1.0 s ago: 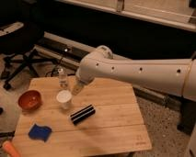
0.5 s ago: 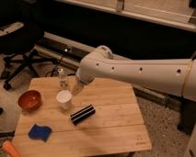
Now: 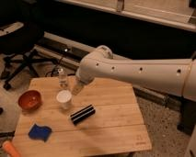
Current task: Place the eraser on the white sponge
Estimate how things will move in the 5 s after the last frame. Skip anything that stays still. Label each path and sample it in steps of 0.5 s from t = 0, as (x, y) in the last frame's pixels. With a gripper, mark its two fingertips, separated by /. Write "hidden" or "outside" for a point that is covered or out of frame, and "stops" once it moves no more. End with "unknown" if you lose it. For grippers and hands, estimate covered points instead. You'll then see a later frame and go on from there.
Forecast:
black eraser with white stripes: (83, 115) (83, 115) (83, 115) (83, 115) (83, 115) (83, 115) (83, 115) (83, 115) (83, 114) (82, 111) (80, 105)
robot's right gripper: (73, 92)/(80, 72) (73, 92)/(80, 72) (73, 92)/(80, 72) (71, 96)/(78, 76) (77, 104)/(80, 83) (79, 112)/(78, 91) (83, 116)/(78, 96) (85, 116)/(78, 98) (84, 117)/(79, 104) (81, 111)/(80, 108) (79, 102)/(79, 101)

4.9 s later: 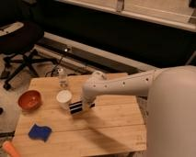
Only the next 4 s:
black eraser with white stripes: (82, 106) (73, 103) (56, 105) (49, 113) (41, 120) (37, 126) (38, 131) stops
robot's right gripper: (81, 103)/(80, 102) (72, 100)/(72, 98) (58, 101)/(57, 100) (42, 109)/(41, 108) (34, 118)/(33, 117) (36, 121)/(35, 120) (41, 131)/(32, 121) (42, 136)/(28, 120) (43, 136)/(29, 120)

